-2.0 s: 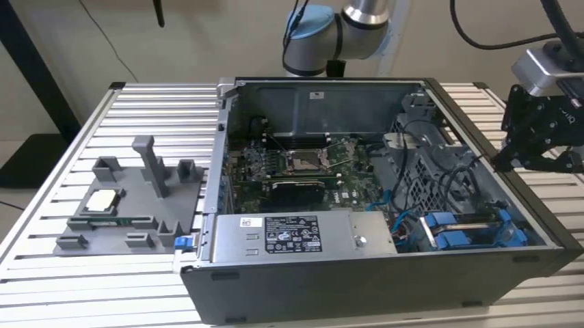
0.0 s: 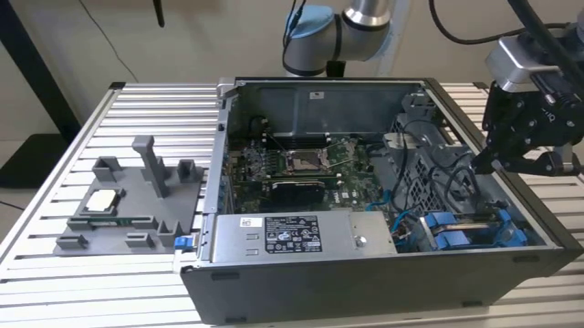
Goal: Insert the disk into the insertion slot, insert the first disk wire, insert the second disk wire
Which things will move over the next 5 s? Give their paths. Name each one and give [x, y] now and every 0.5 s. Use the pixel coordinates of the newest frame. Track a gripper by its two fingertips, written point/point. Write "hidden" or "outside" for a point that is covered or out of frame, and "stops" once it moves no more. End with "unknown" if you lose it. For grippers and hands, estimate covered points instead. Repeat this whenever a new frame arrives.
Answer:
gripper: [480, 166]/[482, 170] [487, 175]/[489, 179] [474, 173]/[476, 177] [469, 174]/[471, 178] [469, 175]/[471, 179] [469, 179]/[471, 183] [468, 181]/[471, 185] [468, 184]/[471, 189] [468, 188]/[470, 192] [466, 191]/[468, 195] [466, 193]/[468, 197]

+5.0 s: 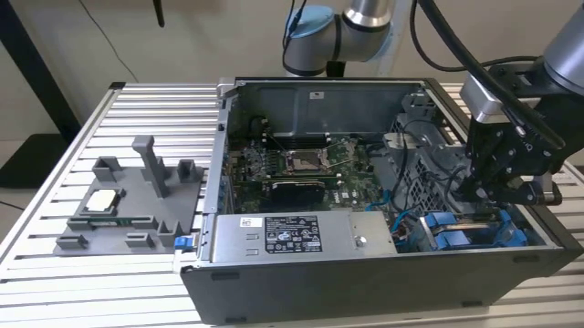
gripper: [466, 193]/[468, 197] [467, 196]/[470, 200] [469, 197]/[471, 202] [468, 200]/[470, 204] [468, 201]/[470, 205] [469, 202]/[471, 207] [469, 208]/[472, 212] stops

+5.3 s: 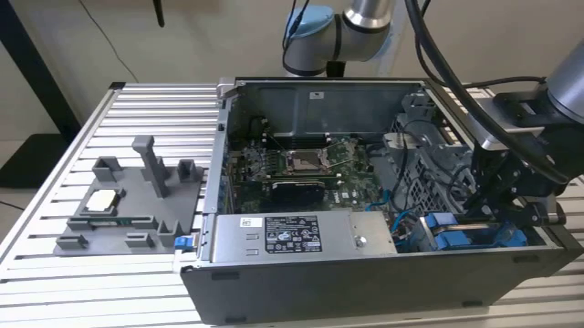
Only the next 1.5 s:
gripper: [472, 209]/[474, 213] [469, 210]/[472, 215] [475, 198]/[480, 208] [480, 191]/[485, 201]

